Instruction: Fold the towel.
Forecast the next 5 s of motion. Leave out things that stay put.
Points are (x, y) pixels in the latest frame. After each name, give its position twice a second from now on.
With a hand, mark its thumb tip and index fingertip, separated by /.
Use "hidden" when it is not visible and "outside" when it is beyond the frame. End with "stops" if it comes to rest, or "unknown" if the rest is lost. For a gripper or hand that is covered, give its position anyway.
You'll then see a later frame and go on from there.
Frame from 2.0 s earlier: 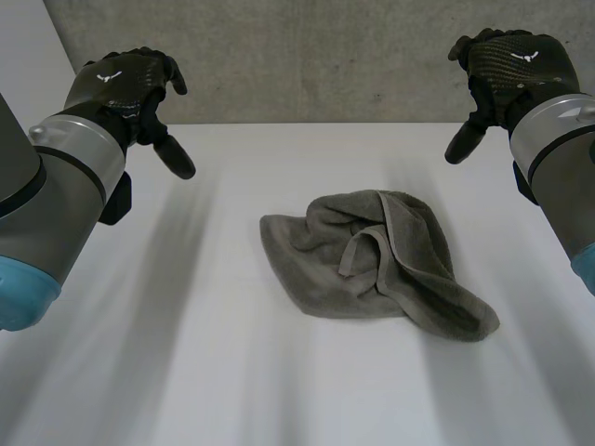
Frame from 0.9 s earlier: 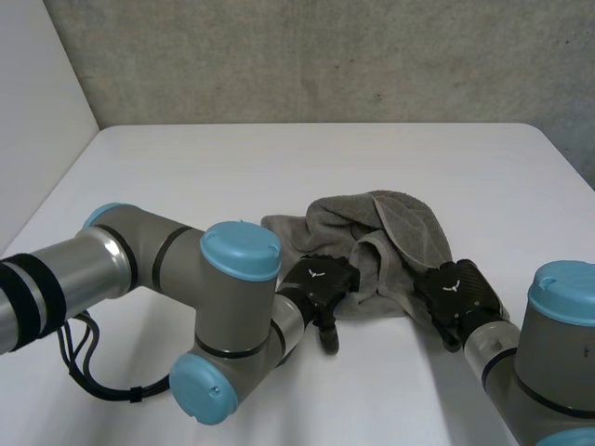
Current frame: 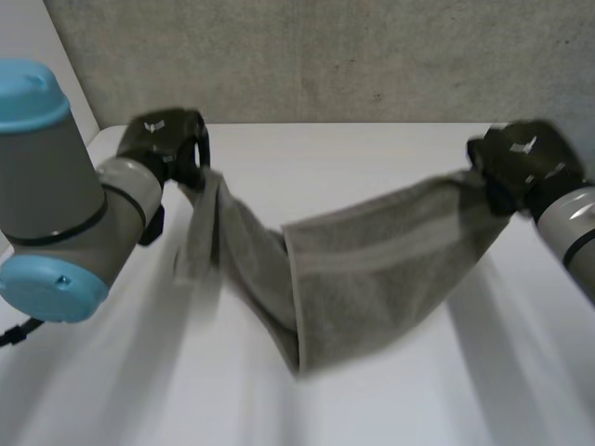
gray towel: (344, 267) (317, 240) (308, 213) (312, 229) (318, 254) (324, 280) (324, 275) (335, 198) (323, 148) (295, 116) (296, 156)
left robot hand: (199, 185)/(206, 169) (173, 148)/(180, 137) (134, 180)/(145, 170) (135, 228)/(151, 206) (148, 276)/(168, 239) (160, 323)/(185, 272) (156, 308)/(168, 284) (91, 181)/(100, 157) (83, 129)/(90, 105) (112, 126)/(118, 104) (111, 182)/(120, 161)
right robot hand: (497, 208)/(477, 173) (453, 135)/(439, 100) (488, 162)/(469, 134) (459, 210)/(430, 180) (408, 256)/(369, 223) (358, 303)/(309, 266) (349, 293)/(318, 269) (505, 118)/(479, 90) (533, 68)/(513, 41) (477, 100)/(462, 80) (492, 159)/(477, 138)

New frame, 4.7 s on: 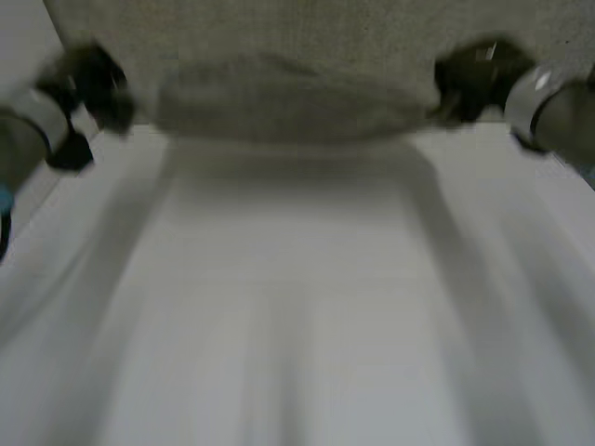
gray towel: (284, 103) (303, 191) (326, 240) (334, 249) (332, 248) (334, 248) (338, 248) (343, 249) (330, 251) (312, 254) (297, 256)
left robot hand: (124, 125)/(129, 104) (102, 220)/(115, 199) (131, 247)/(138, 225) (165, 233)/(167, 197) (169, 236)/(176, 188) (169, 251)/(180, 202) (172, 269)/(185, 220) (174, 286)/(190, 237) (196, 286)/(212, 235) (222, 281)/(240, 227) (248, 275)/(264, 225)
right robot hand: (455, 113)/(442, 95) (517, 189)/(501, 167) (521, 209)/(506, 188) (484, 199)/(474, 151) (476, 210)/(458, 142) (491, 228)/(467, 167) (509, 243)/(487, 195) (526, 258)/(506, 223) (487, 272)/(461, 228) (433, 285)/(400, 227) (391, 299)/(354, 231)

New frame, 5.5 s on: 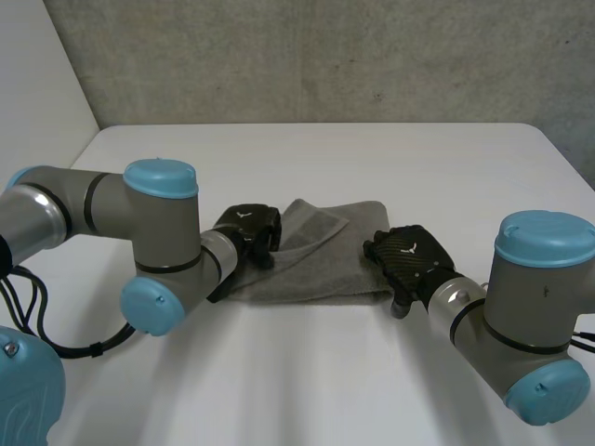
gray towel: (296, 256) (293, 256) (290, 257) (289, 257) (289, 257) (291, 256) (305, 261) (343, 283) (311, 291) (314, 294) (313, 296)
left robot hand: (268, 265)/(275, 247) (250, 273)/(254, 238) (233, 282)/(234, 229) (241, 263)/(240, 209) (210, 251)/(197, 202) (202, 269)/(195, 216) (202, 284)/(203, 224) (201, 255)/(198, 191) (219, 229)/(222, 158) (285, 295)/(292, 226) (282, 332)/(284, 269)
right robot hand: (398, 314)/(367, 251) (399, 317)/(367, 253) (400, 319)/(366, 255) (401, 321)/(367, 257) (400, 313)/(369, 253) (397, 307)/(369, 254) (410, 302)/(384, 256) (431, 306)/(402, 265) (296, 331)/(261, 282) (371, 295)/(335, 210) (363, 334)/(330, 263)

